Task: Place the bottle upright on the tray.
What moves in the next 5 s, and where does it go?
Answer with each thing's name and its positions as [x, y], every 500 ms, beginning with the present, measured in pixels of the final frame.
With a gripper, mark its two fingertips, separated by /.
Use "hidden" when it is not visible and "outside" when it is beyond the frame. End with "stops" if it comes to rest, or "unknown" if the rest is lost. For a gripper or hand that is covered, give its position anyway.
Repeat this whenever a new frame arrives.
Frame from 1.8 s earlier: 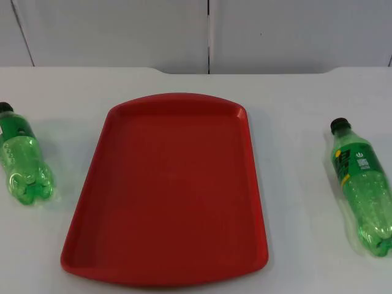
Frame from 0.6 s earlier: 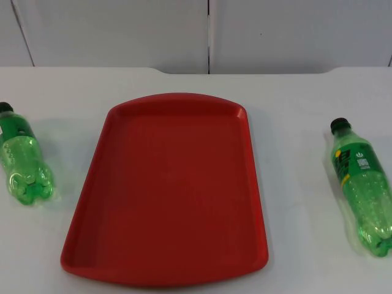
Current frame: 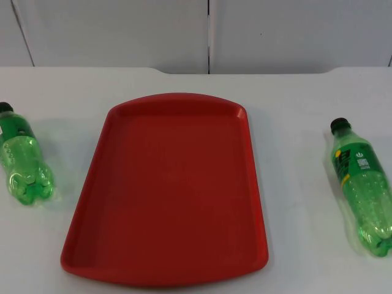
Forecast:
robot's left gripper: outside outside outside outside outside outside outside/[8, 17] outside/[23, 47] outside/[34, 83] outside/[36, 95] outside/[39, 126]

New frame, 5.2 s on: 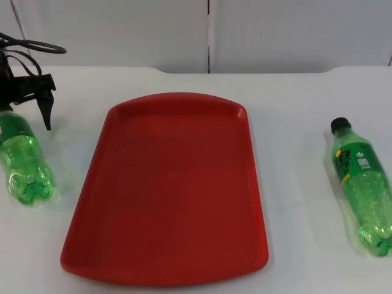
green plastic soda bottle: [21, 154] [21, 154] [21, 154] [24, 153] [25, 144] [21, 102] hidden hidden hidden [159, 1] [168, 11]
robot's left gripper: outside/[40, 125] outside/[43, 129] [0, 155]/[51, 139] [6, 153]/[44, 142] [12, 151]/[39, 143] [9, 107]/[37, 99] outside outside outside outside outside

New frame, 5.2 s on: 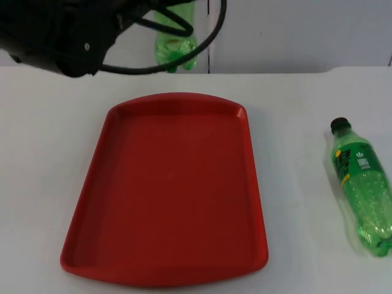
green plastic soda bottle: [175, 17] [161, 45] [148, 73] [146, 80] stops
robot's left gripper: outside [140, 12]/[166, 16] [142, 60]/[166, 65] [138, 61]/[163, 65] [150, 62]/[175, 68] [144, 68]/[183, 78] [142, 82]/[180, 92] [134, 107]/[173, 118] [114, 124]/[156, 137] [72, 60]/[124, 72] outside

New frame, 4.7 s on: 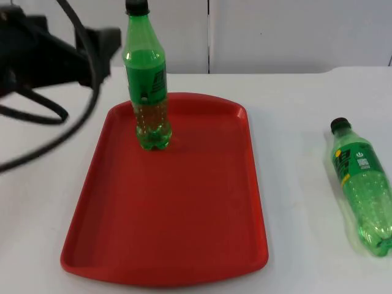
robot's left gripper: [47, 24]/[105, 34] outside outside/[20, 13] outside outside outside outside stops

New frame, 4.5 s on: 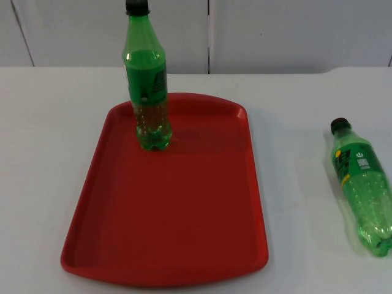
green plastic soda bottle: [365, 189] [365, 189] [365, 189] [365, 189] [365, 189] [365, 189] [365, 189] [365, 189] [365, 189] [361, 187] [361, 179]
robot's right gripper: outside outside outside outside [360, 104]/outside [341, 120]/outside [326, 151]/[383, 156] [316, 169]/[370, 177] [318, 172]/[368, 179] [331, 175]/[363, 179] [334, 171]/[363, 177]

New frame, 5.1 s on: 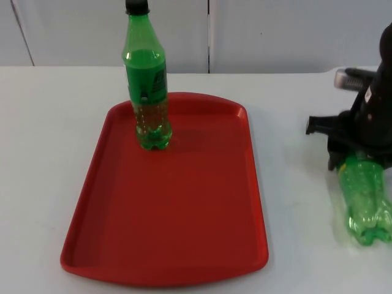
green plastic soda bottle: [361, 178] [323, 120] [284, 62] [245, 5] [203, 35] [161, 65] [128, 92] [131, 104] [142, 121] [140, 127] [149, 126]
robot's right gripper: [335, 166]/[364, 172] [343, 27]/[373, 30] outside outside [147, 7]/outside [122, 92]/[137, 76] [91, 83]/[102, 64] [98, 104]/[109, 82] [110, 123]/[125, 103] [110, 126]/[124, 105] [119, 126]/[135, 106]

